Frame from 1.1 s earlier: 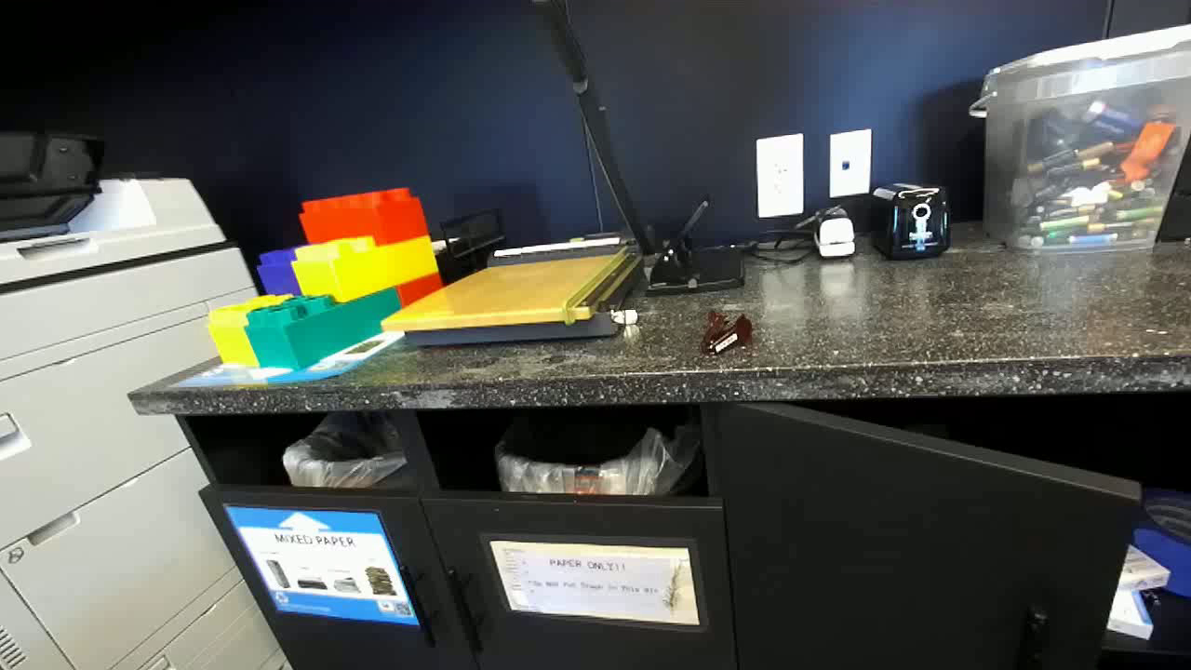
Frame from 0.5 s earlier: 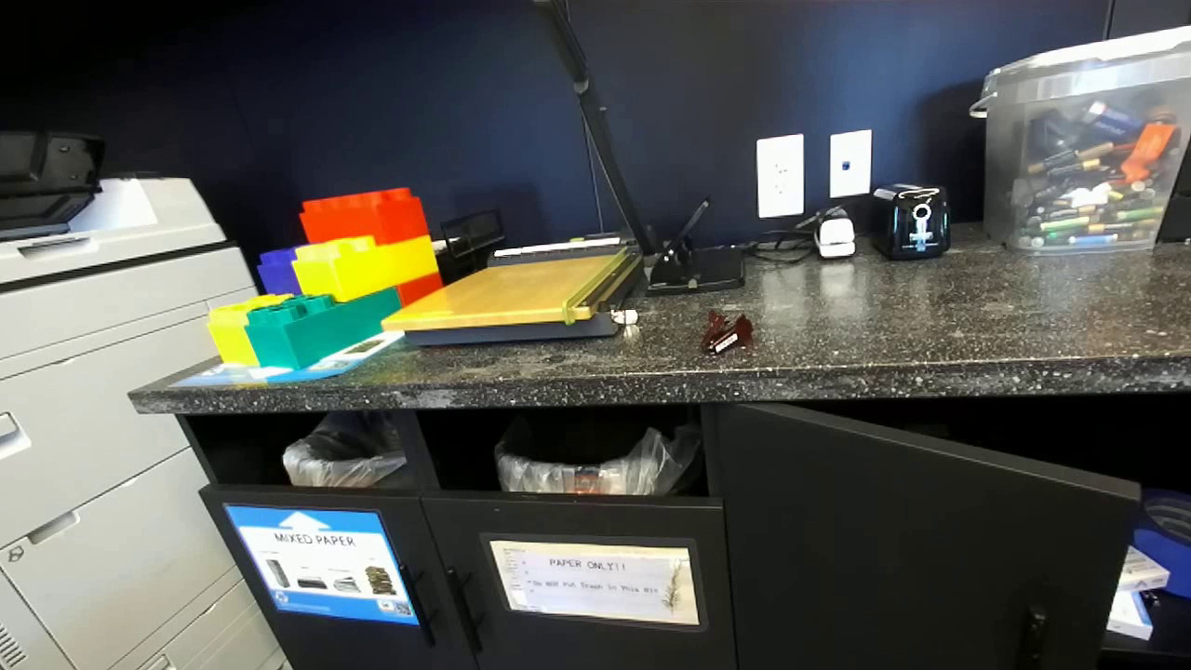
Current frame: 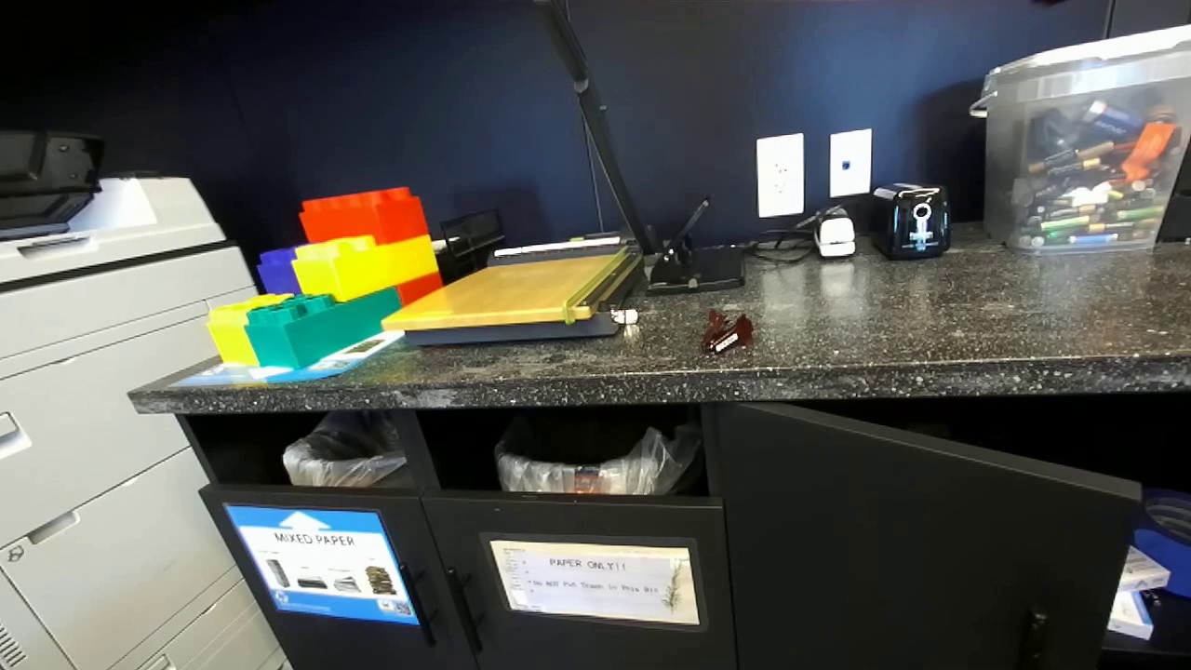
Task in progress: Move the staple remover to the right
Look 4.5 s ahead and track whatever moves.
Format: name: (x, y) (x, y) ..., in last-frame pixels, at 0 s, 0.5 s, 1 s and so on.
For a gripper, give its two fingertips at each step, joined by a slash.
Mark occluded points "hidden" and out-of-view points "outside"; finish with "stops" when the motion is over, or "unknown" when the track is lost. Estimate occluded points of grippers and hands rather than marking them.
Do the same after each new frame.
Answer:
dark red staple remover: (728, 333) (728, 333) (728, 333) (728, 333) (725, 333) (720, 311) (797, 227) (1067, 196) hidden hidden
gripper: outside (942, 174)/(796, 188) (813, 305)/(716, 305) (762, 345)/(684, 342) (743, 342)/(680, 341) (724, 325)/(700, 325) (808, 226)/(784, 226) (1084, 199)/(1052, 199) outside outside

